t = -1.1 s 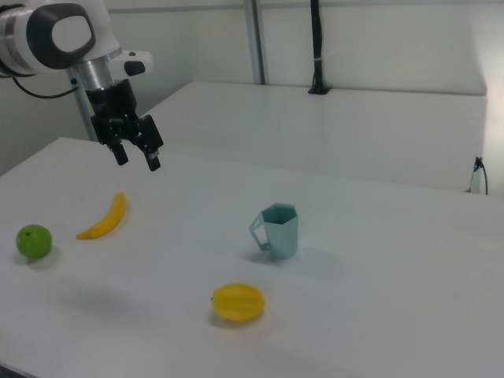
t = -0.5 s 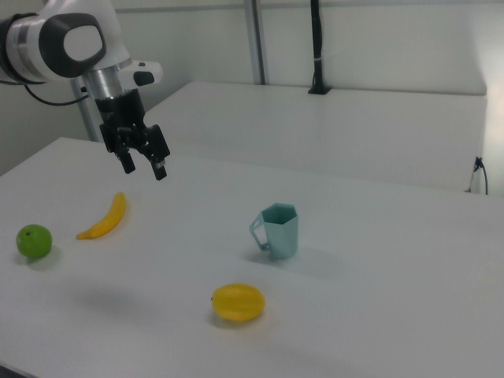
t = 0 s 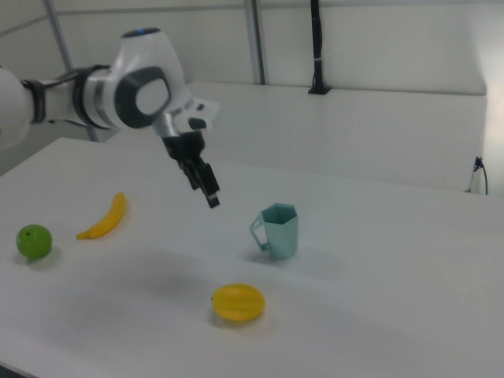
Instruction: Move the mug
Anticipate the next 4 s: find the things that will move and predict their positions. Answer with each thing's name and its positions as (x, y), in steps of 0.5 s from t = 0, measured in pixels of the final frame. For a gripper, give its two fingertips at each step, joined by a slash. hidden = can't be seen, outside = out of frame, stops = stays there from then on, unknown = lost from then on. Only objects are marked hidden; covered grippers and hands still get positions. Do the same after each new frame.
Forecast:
teal hexagonal mug: (277, 231) (278, 230) (280, 230) (247, 210) (213, 212) (178, 231) (148, 247) stops
gripper: (215, 205)/(198, 189) (254, 240)/(248, 218) (261, 244)/(259, 236) (247, 232)/(243, 227) (170, 227)/(165, 224) (132, 256)/(126, 254) (137, 265)/(124, 260) (131, 234)/(107, 230) (146, 161)/(115, 154)

